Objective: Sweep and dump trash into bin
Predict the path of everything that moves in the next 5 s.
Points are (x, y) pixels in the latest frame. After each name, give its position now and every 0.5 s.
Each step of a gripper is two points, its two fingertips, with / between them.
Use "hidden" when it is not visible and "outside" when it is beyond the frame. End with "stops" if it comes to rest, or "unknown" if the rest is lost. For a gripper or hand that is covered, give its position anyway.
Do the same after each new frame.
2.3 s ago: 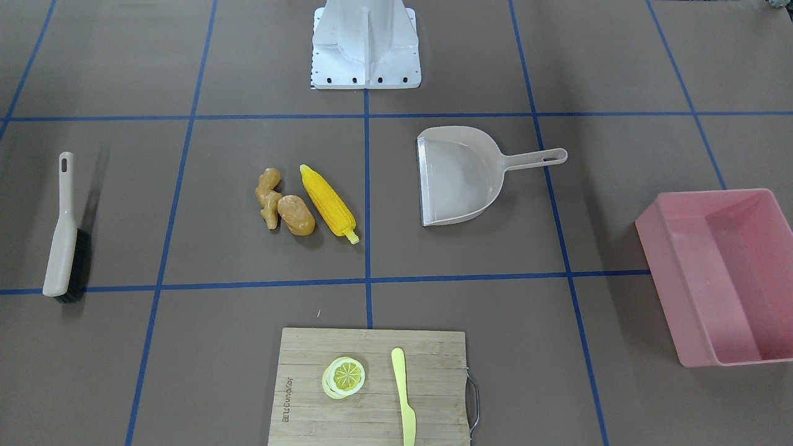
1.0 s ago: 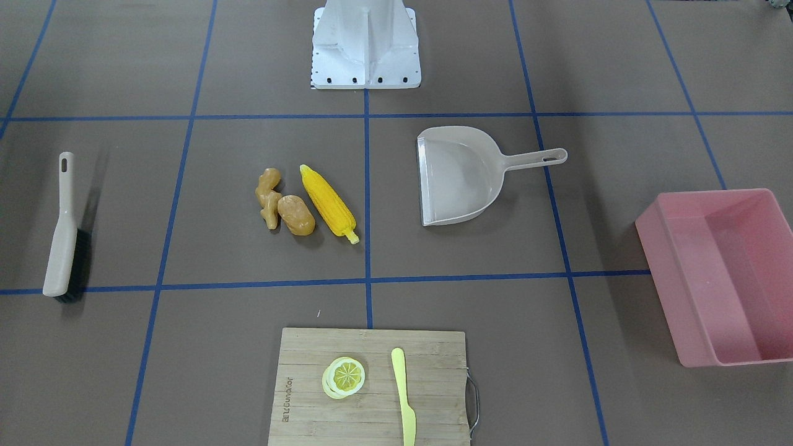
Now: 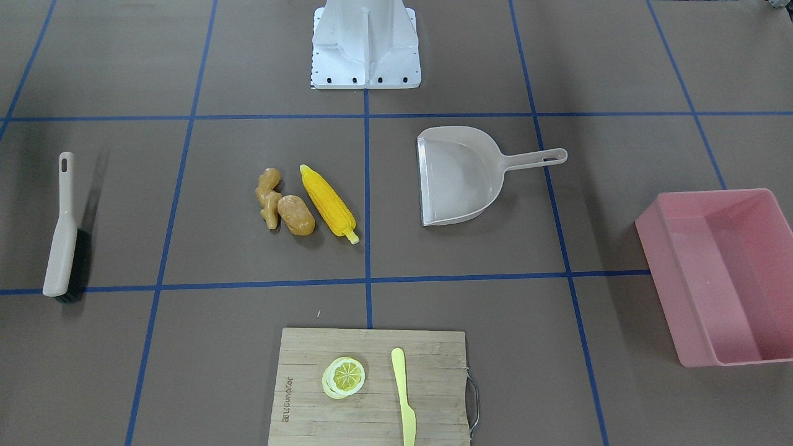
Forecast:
robot's left gripper: outside outside outside outside/(765, 155) (693, 173)/(642, 146) (606, 168)/(562, 139) (532, 152)/(503, 121) (533, 159)/(512, 127) (529, 179)/(515, 147) (531, 188)/(520, 155) (539, 189)/(527, 157)
robot's right gripper: outside (14, 194)/outside (56, 171)/(5, 172) (66, 161)/(18, 162) (76, 161)/(30, 164) (91, 172)/(45, 175) (95, 175)/(51, 178) (84, 177)/(69, 178) (87, 176)/(73, 177) (91, 177)/(78, 179) (93, 181)/(80, 183)

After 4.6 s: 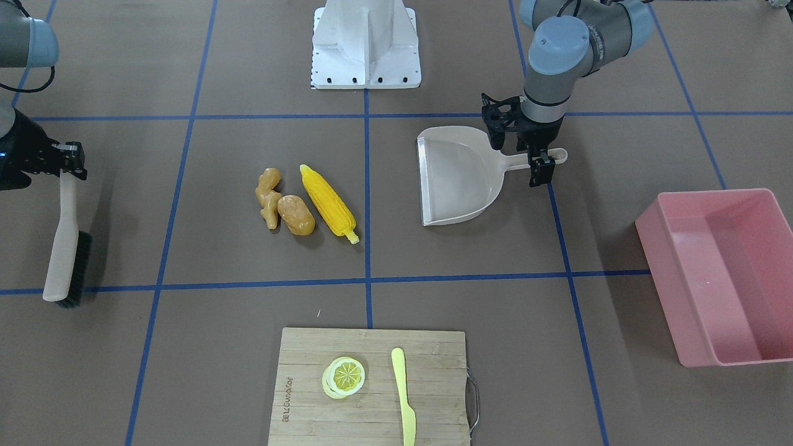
white brush with black bristles: (66, 243) (61, 244) (56, 245) (62, 243) (97, 233) (132, 224) (168, 217) (207, 213) (221, 205) (222, 195) (230, 180)
white dustpan: (467, 173) (467, 173) (467, 173) (467, 173) (467, 172) (467, 171) (462, 177) (453, 188) (438, 199) (419, 211) (409, 212)
robot's left gripper: (533, 188)/(521, 155) (542, 189)/(530, 157) (540, 187)/(529, 154) (538, 185)/(527, 153) (532, 179)/(524, 151) (529, 175)/(523, 155) (537, 174)/(534, 162) (524, 181)/(521, 168) (500, 202)/(497, 189) (482, 210)/(479, 197) (471, 210)/(469, 197)
robot's right gripper: (91, 178)/(77, 179) (94, 180)/(81, 182) (84, 173)/(72, 174) (85, 168)/(73, 171) (125, 156)/(113, 163) (141, 147)/(132, 155) (163, 147)/(155, 154) (214, 143)/(207, 149) (229, 139)/(221, 144) (232, 125)/(226, 129) (235, 106)/(229, 110)

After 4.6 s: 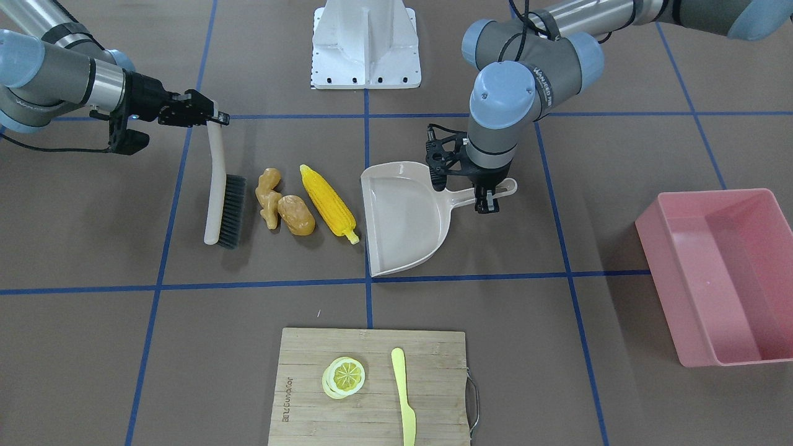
white brush with black bristles: (222, 192) (233, 175) (243, 160) (240, 157) (250, 160) (264, 163) (287, 167) (315, 172) (344, 170) (374, 168) (338, 193)
yellow corn cob: (328, 203) (328, 203) (328, 203) (328, 203) (329, 203) (333, 202) (344, 199) (359, 195) (382, 195) (405, 195) (402, 199)
brown potato: (296, 216) (296, 216) (296, 216) (296, 216) (299, 218) (305, 222) (318, 233) (341, 258) stops
ginger root: (269, 197) (269, 197) (269, 197) (269, 197) (276, 198) (287, 199) (310, 201) (338, 208) (357, 212) (374, 217) (374, 219)
robot's left gripper: (478, 211)/(475, 197) (469, 210)/(467, 196) stops
robot's right gripper: (233, 121)/(226, 125) (237, 101)/(230, 104) (258, 94)/(252, 98) (254, 94)/(248, 98) (257, 94)/(250, 99) (277, 100)/(271, 105) (298, 104)/(291, 109) (329, 108)/(321, 113) (360, 105)/(351, 111) (381, 101)/(372, 107) (346, 112)/(336, 118)

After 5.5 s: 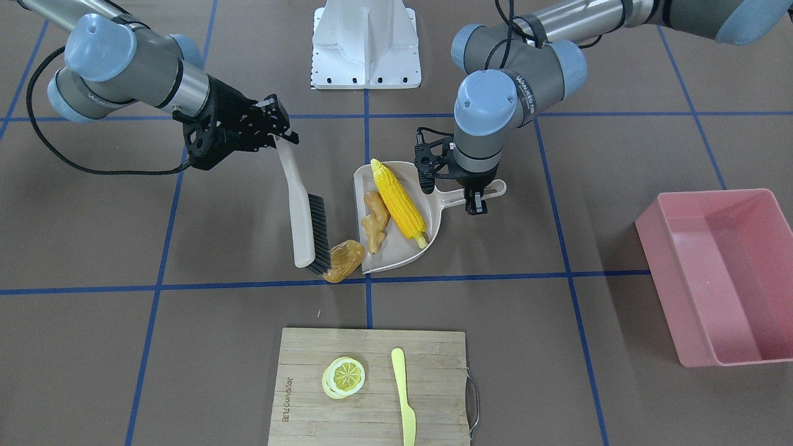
white brush with black bristles: (305, 216) (296, 230) (289, 242) (310, 235) (331, 228) (351, 222) (354, 222) (357, 223) (347, 227) (312, 237) (277, 247)
white dustpan: (405, 213) (410, 221) (414, 228) (413, 229) (412, 230) (411, 230) (402, 230) (393, 230) (385, 232) (378, 235) (371, 238)
yellow corn cob: (399, 203) (404, 211) (408, 218) (409, 215) (411, 212) (412, 209) (411, 203) (409, 197) (403, 195) (390, 200) (378, 205)
brown potato: (343, 260) (343, 260) (344, 260) (358, 253) (372, 245) (384, 239) (388, 240) (391, 240) (390, 243) (382, 249) (375, 255)
ginger root: (374, 221) (379, 229) (385, 236) (390, 234) (395, 231) (400, 229) (400, 222) (399, 215) (397, 212) (390, 215) (383, 219)
robot's left gripper: (469, 211)/(466, 198) (481, 219)/(477, 205) (480, 223)/(476, 209) (478, 224)/(475, 210) (479, 224)/(475, 211) (478, 224)/(475, 210) (475, 225)/(472, 211) (466, 226)/(463, 212) (453, 227)/(449, 213) (446, 228)/(441, 214) (445, 229)/(440, 215)
robot's right gripper: (303, 139)/(293, 146) (272, 166)/(264, 175) (267, 177)/(259, 185) (278, 172)/(270, 179) (305, 163)/(297, 170) (338, 154)/(329, 161) (357, 148)/(347, 154) (358, 147)/(348, 154) (341, 153)/(331, 159) (307, 157)/(296, 162) (283, 162)/(272, 167)

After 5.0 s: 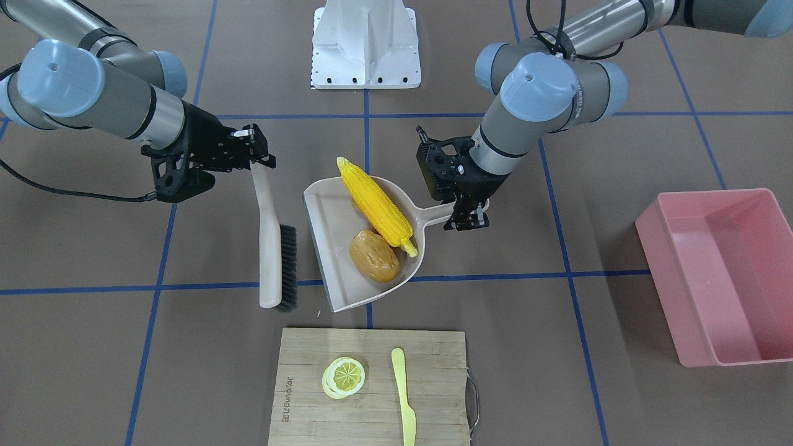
white brush with black bristles: (274, 248) (197, 239) (119, 230) (84, 230) (58, 233) (48, 236) stops
white dustpan: (370, 238) (392, 249) (414, 259) (512, 249) (627, 235) (701, 214) (752, 190) (778, 184) (792, 186) (792, 191) (792, 194)
yellow corn cob: (377, 206) (398, 213) (420, 220) (512, 207) (619, 189) (694, 172) (750, 156) (778, 163) (792, 179) (792, 185) (792, 189)
brown potato: (374, 255) (403, 268) (431, 280) (537, 268) (661, 249) (735, 230) (781, 209) (783, 181) (772, 153) (788, 160) (791, 164)
ginger root: (383, 219) (399, 227) (416, 234) (503, 222) (607, 206) (675, 187) (723, 166) hidden hidden hidden hidden
robot's left gripper: (445, 230)/(440, 215) (443, 230)/(437, 215) (492, 243)/(482, 228) (590, 228)/(575, 213) (700, 204)/(681, 190) (758, 170)/(739, 158) (781, 143)/(764, 131) outside outside outside outside
robot's right gripper: (279, 163)/(268, 168) (210, 177)/(199, 180) (130, 155)/(119, 159) (80, 139)/(68, 141) (73, 161)/(61, 162) (73, 166)/(61, 167) (73, 167)/(61, 168) (76, 171)/(63, 172) stops

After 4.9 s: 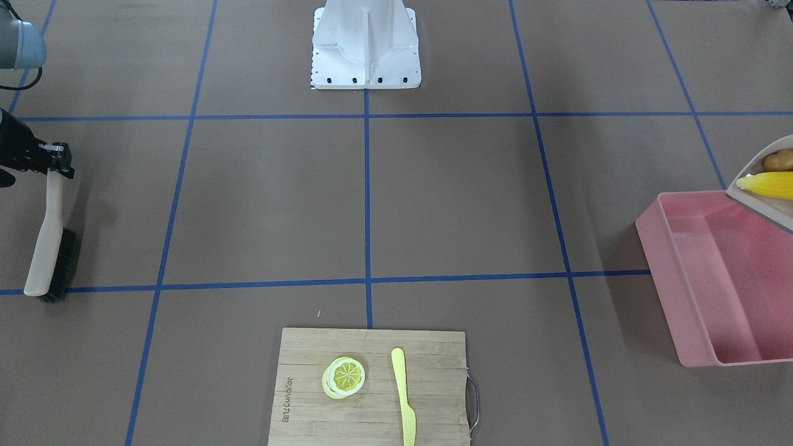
white dustpan: (792, 193) (792, 195) (791, 195) (787, 191) (782, 188) (784, 186) (792, 177) (789, 185) (786, 194) (742, 198) (590, 194)
yellow corn cob: (792, 188) (792, 190) (786, 207) (765, 250) (745, 294) (737, 297) stops
brown potato: (791, 164) (792, 165) (785, 189) (762, 253) (739, 317) (731, 341) stops
robot's left gripper: outside outside outside outside outside outside outside outside outside outside (650, 180)/(638, 165)
robot's right gripper: (78, 176)/(65, 177) (82, 175)/(57, 177) (78, 175)/(34, 176) (39, 193)/outside outside outside outside stops

